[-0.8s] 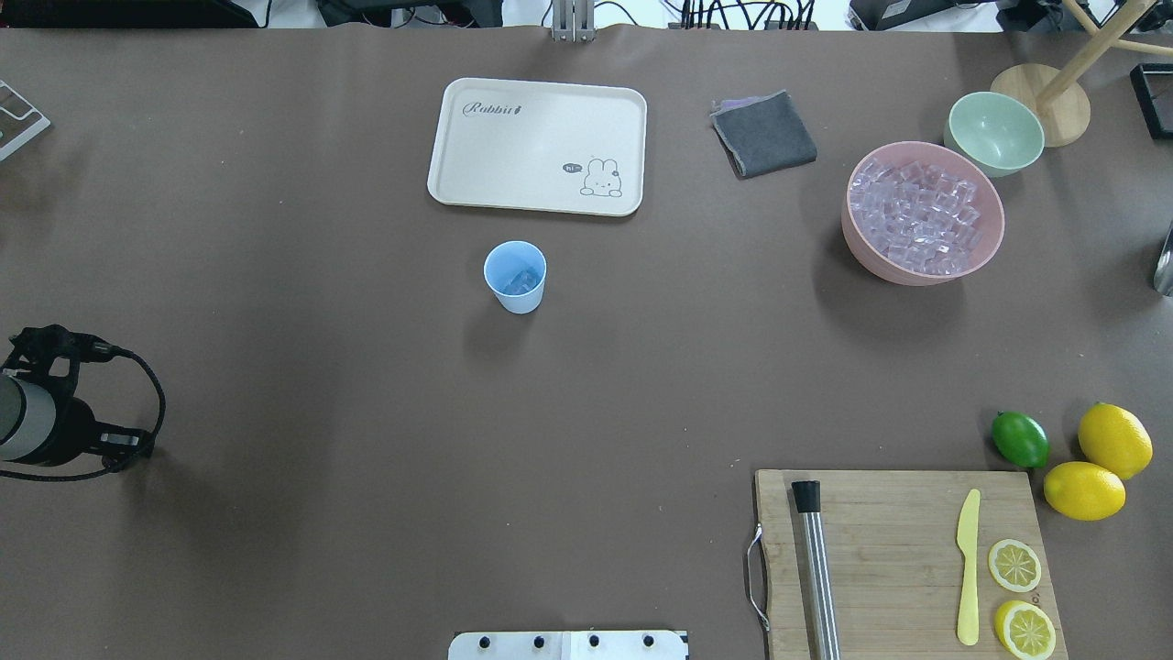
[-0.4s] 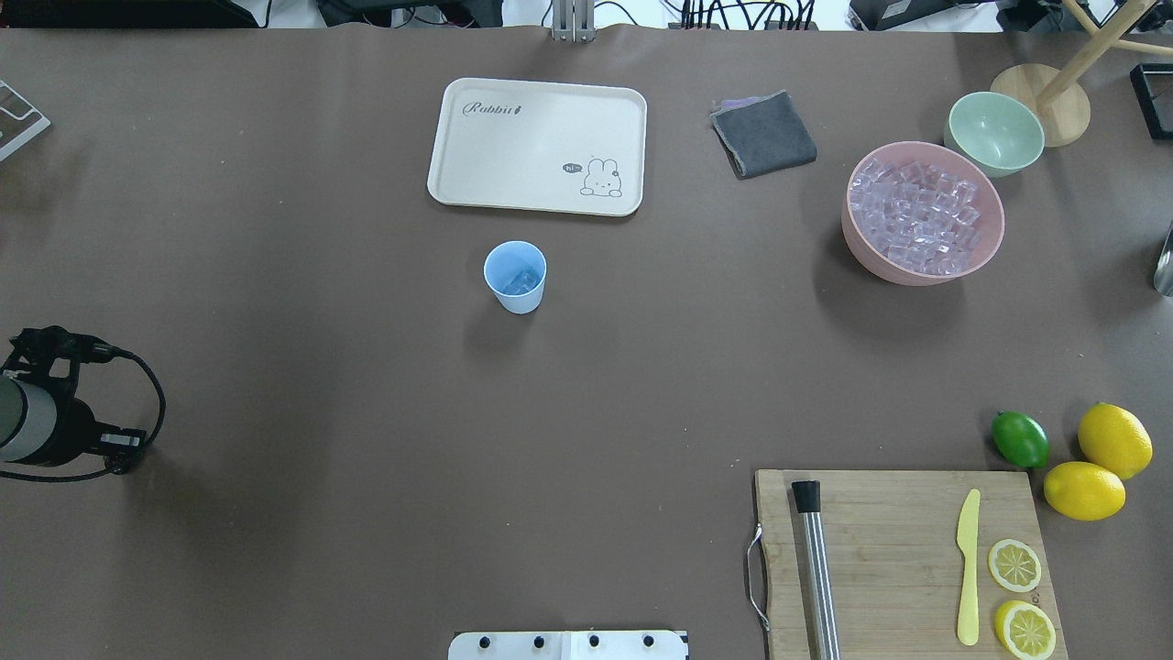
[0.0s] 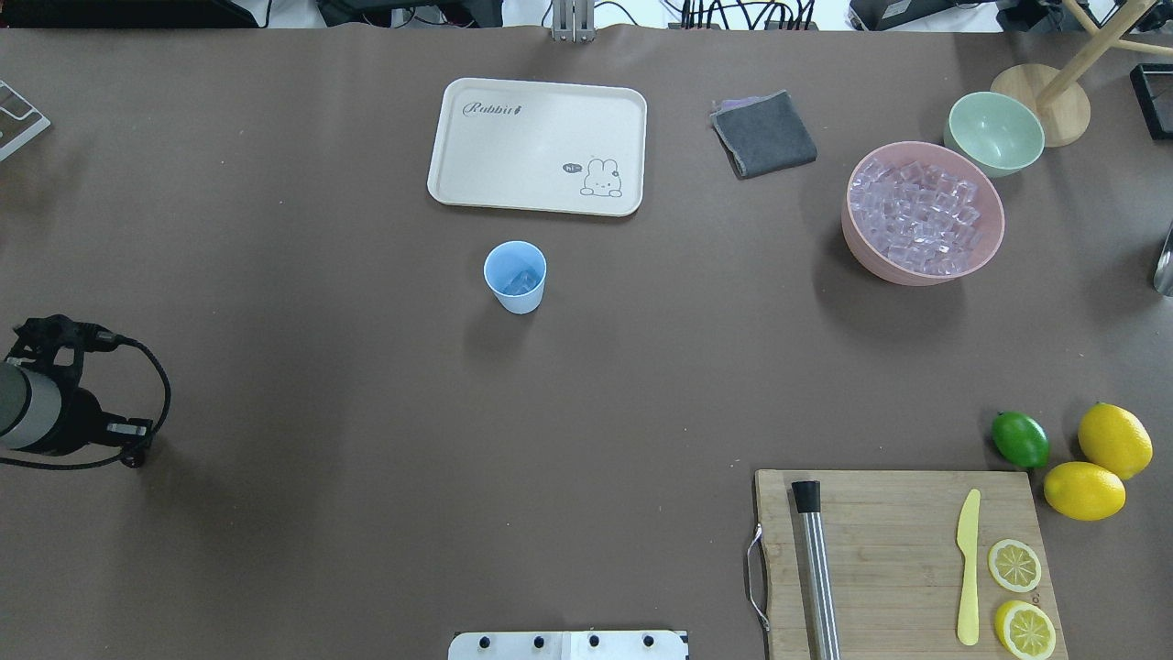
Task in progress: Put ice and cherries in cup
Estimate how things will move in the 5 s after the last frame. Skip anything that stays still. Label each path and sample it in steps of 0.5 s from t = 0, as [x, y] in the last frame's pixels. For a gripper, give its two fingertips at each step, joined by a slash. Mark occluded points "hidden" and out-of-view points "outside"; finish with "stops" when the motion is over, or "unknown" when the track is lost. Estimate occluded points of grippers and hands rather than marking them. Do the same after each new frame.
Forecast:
dark red cherry: [134, 458] [224, 346] [319, 285] [414, 229] [462, 238] [514, 258] [525, 273] stops
robot's left gripper: [135, 415]/[155, 417] [214, 316]/[235, 316] [282, 216]/[305, 211] [395, 204]/[416, 193] [472, 240]/[490, 226] [496, 245]/[515, 229] [476, 250]/[523, 216] [293, 247]/[370, 221] outside/[31, 176] outside outside

